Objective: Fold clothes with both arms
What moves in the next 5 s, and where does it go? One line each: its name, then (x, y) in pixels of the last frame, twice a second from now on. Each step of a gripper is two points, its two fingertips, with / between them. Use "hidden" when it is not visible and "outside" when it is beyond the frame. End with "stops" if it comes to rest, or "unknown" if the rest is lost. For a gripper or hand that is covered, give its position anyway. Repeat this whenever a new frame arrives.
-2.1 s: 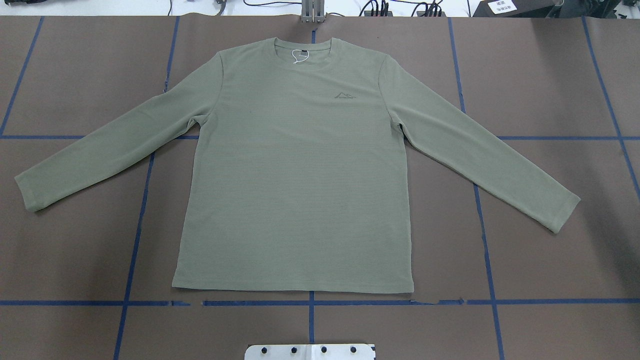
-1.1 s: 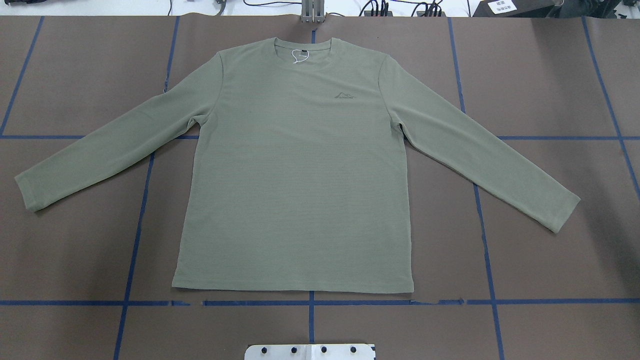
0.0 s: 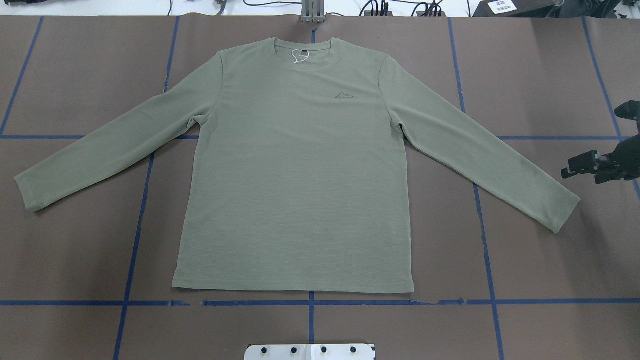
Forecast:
green long-sleeve shirt: (297, 167) (297, 167) (297, 167) (297, 167) (297, 167) (294, 167) (288, 166) (282, 166) (275, 167) (270, 167) (270, 167)
robot's right gripper: (564, 175)/(595, 180) (552, 186)/(582, 194) (557, 191)/(586, 201) (562, 195)/(579, 201) (568, 198)/(569, 199) (548, 182)/(549, 183) (456, 134)/(457, 134) (330, 68)/(330, 69) (236, 71)/(237, 71) (219, 84)/(220, 85) (211, 79)/(213, 80)

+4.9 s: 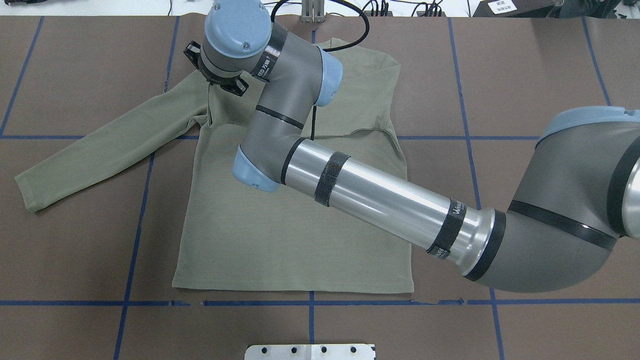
robot's left gripper: outside outside outside outside outside outside/(8, 165) (8, 174)/(33, 177) (8, 179)/(32, 181) (8, 181)/(30, 183) (11, 179)/(32, 180) (13, 179)/(32, 181)
robot's right gripper: (212, 80)/(213, 80) (208, 74)/(210, 75) (185, 57)/(208, 75) (193, 30)/(226, 60) (292, 35)/(319, 64) (370, 35)/(397, 69) (429, 38)/(457, 68) (434, 40)/(462, 69) stops

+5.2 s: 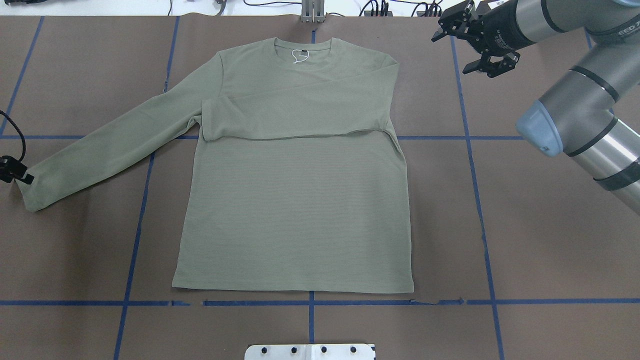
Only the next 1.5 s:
robot's left gripper: (13, 179)/(32, 181) (12, 180)/(31, 182) (18, 181)/(27, 182) (28, 177)/(29, 178)

